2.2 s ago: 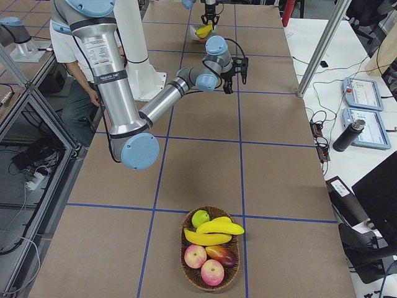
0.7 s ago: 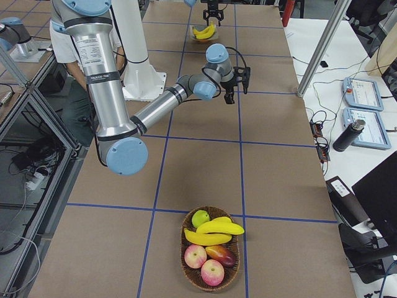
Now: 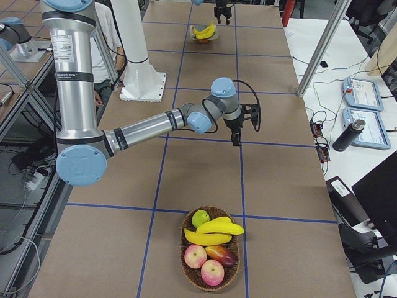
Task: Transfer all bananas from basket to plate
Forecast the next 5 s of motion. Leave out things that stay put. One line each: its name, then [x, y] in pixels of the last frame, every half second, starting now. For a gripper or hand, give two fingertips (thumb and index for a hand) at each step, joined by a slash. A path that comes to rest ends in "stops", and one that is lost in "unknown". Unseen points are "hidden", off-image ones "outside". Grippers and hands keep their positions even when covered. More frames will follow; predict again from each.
yellow banana: [220, 228] [220, 228] [220, 228] [220, 228] [220, 228] [220, 228] [220, 227] [220, 226] [222, 222] [225, 218] [230, 205]
robot's left gripper: [218, 25]/[226, 26] [223, 22]/[228, 25] stops
robot's right gripper: [240, 127]/[239, 144] [244, 166]/[244, 185] [238, 193]/[238, 214] [240, 206]/[240, 227] [239, 217]/[239, 238] [238, 215]/[237, 236] [230, 217]/[230, 237] [229, 219]/[230, 234] [232, 221]/[232, 230] [235, 222]/[235, 232] [242, 199]/[242, 209]

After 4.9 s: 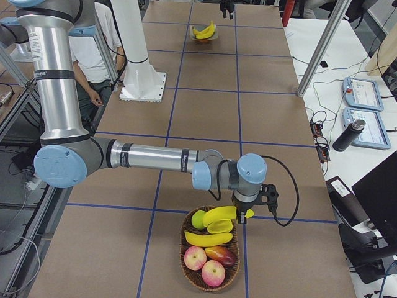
yellow banana: [227, 214] [244, 162] [253, 128] [261, 97] [262, 79] [261, 67] [259, 55] [258, 52] [257, 50] stops
robot's left gripper: [224, 19]/[230, 21] [227, 20]/[232, 21] [234, 23]/[242, 22] [238, 25]/[249, 23] [237, 33]/[251, 30] [236, 42]/[251, 37] [238, 46]/[254, 41] [239, 47]/[255, 41] [240, 46]/[255, 41] [244, 46]/[254, 43] [245, 46]/[252, 43]
robot's right gripper: [240, 206]/[240, 215] [255, 163]/[254, 172] [263, 120]/[258, 127] [265, 95]/[259, 100] [266, 76]/[259, 80] [264, 62]/[257, 65] [262, 57]/[255, 61] [262, 54]/[254, 57] [262, 53]/[254, 56] [261, 51]/[254, 55] [264, 50]/[252, 55]

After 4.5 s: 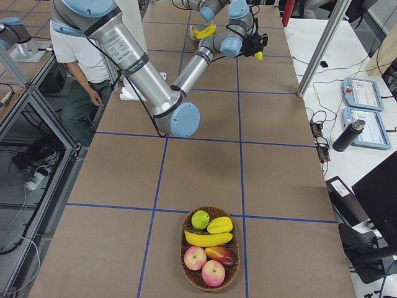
yellow banana: [257, 49] [255, 51] [248, 50] [235, 43] [222, 35] [216, 30] [213, 26] [210, 22] [210, 23] stops
person's hand: [101, 100]/[102, 106] [101, 100]/[102, 106] [102, 97]/[102, 103] [103, 89]/[104, 94] [104, 81]/[105, 86] outside outside outside outside outside outside
robot's left gripper: [244, 46]/[254, 43] [245, 46]/[252, 43] [242, 44]/[249, 41] [233, 38]/[239, 36] [221, 34]/[225, 32] [218, 24]/[221, 24] [215, 20]/[217, 19] [213, 20]/[215, 20] [210, 23]/[212, 22] [211, 24]/[212, 24] [213, 26]/[214, 26]
robot's right gripper: [261, 51]/[254, 55] [264, 50]/[252, 55] [265, 53]/[249, 62] [265, 61]/[249, 71] [264, 71]/[249, 82] [261, 83]/[251, 98] [258, 99]/[254, 115] [254, 111]/[254, 128] stops

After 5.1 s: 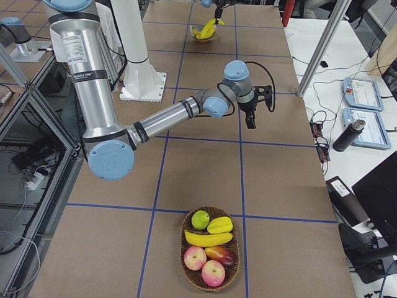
yellow banana: [210, 25] [209, 27] [208, 29] [208, 34] stops
robot's left gripper: [213, 26]/[214, 26] [212, 28]/[213, 28] [212, 29]/[213, 29] [213, 29]/[214, 29] [213, 28]/[214, 28] [220, 21]/[221, 21] [230, 13]/[231, 14] [234, 8]/[234, 13] stops
robot's right gripper: [254, 111]/[254, 128] [254, 111]/[254, 128] [254, 110]/[254, 126] [253, 107]/[253, 124] [253, 106]/[253, 123] [255, 108]/[254, 125] [254, 120]/[254, 137] [245, 157]/[246, 175] [216, 200]/[215, 222] [200, 218]/[198, 241] [199, 224]/[198, 247]

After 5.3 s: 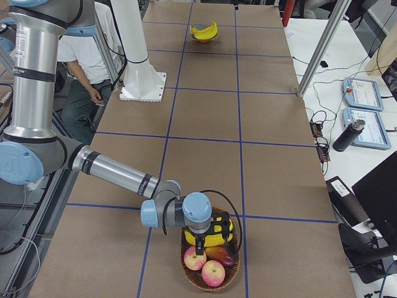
robot's right gripper: [202, 225]/[201, 248] [206, 223]/[206, 244] [205, 226]/[206, 246] [205, 234]/[205, 244] [206, 232]/[207, 242] [207, 231]/[208, 241] [209, 233]/[211, 243] [212, 237]/[214, 248] [211, 240]/[213, 250] [213, 235]/[216, 252] [213, 235]/[215, 251]

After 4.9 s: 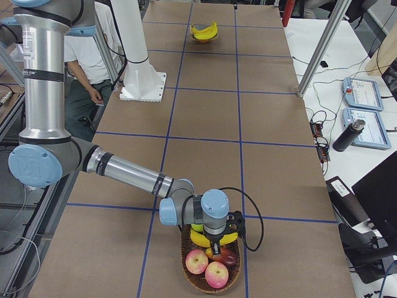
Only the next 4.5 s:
yellow banana: [213, 240] [213, 239] [215, 236] [216, 233] [219, 229] [228, 219] [237, 204] [250, 176] [257, 144] [252, 104]
green pear: [200, 222] [200, 222] [201, 221] [203, 219] [205, 217] [207, 217] stops
robot's left gripper: [234, 6]/[234, 11] [233, 6]/[234, 10] [233, 6]/[234, 10] [233, 6]/[233, 10] [233, 6]/[233, 10] [233, 6]/[233, 10] [234, 6]/[235, 10] [237, 7]/[239, 8] [245, 7]/[250, 7] [246, 17]/[253, 15]
robot's right gripper: [212, 235]/[215, 252] [215, 232]/[217, 248] [214, 232]/[216, 248] [215, 234]/[216, 246] [219, 226]/[221, 236] [223, 221]/[225, 232] [241, 200]/[243, 212] [256, 170]/[256, 180] [259, 133]/[258, 141] [254, 99]/[250, 106]

